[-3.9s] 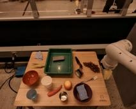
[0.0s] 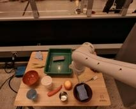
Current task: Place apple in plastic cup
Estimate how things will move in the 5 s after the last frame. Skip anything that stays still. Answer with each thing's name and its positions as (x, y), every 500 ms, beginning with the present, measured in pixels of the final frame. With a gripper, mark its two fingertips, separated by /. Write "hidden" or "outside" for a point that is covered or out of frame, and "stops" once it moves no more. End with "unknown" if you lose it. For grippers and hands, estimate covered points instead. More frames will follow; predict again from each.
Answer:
robot's right gripper: (79, 83)/(69, 69) (74, 84)/(64, 70) (72, 85)/(62, 72) (71, 85)/(60, 73) (73, 84)/(59, 76) (72, 82)/(57, 79) (73, 82)/(59, 80) (74, 82)/(60, 81) (77, 85)/(63, 84) (76, 88)/(61, 87) (73, 89)/(59, 88)

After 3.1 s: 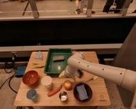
red-yellow apple: (68, 85) (68, 85) (68, 85) (68, 85) (67, 86) (67, 86) (67, 86) (64, 85) (61, 85) (58, 84) (55, 83)
dark purple bowl: (83, 92) (83, 92) (83, 93) (83, 94) (83, 94) (84, 95) stops
blue sponge: (82, 92) (82, 92) (82, 93) (83, 93) (83, 94) (83, 95) stops
robot's right gripper: (73, 82)/(59, 80) (74, 82)/(61, 81) (77, 85)/(63, 84) (76, 88)/(61, 88) (73, 89)/(58, 88) (71, 89)/(62, 88) (66, 89)/(65, 89) (65, 86)/(64, 86) (64, 83)/(63, 83) (62, 82)/(61, 82) (58, 82)/(57, 82)

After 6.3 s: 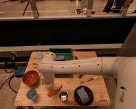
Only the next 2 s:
red-yellow apple: (48, 81) (41, 85) (34, 89) (30, 92) (30, 93)
robot's right gripper: (47, 85)/(46, 85) (42, 86)/(41, 87) (34, 94)/(32, 94) (33, 96)/(25, 100) (37, 93)/(18, 103)

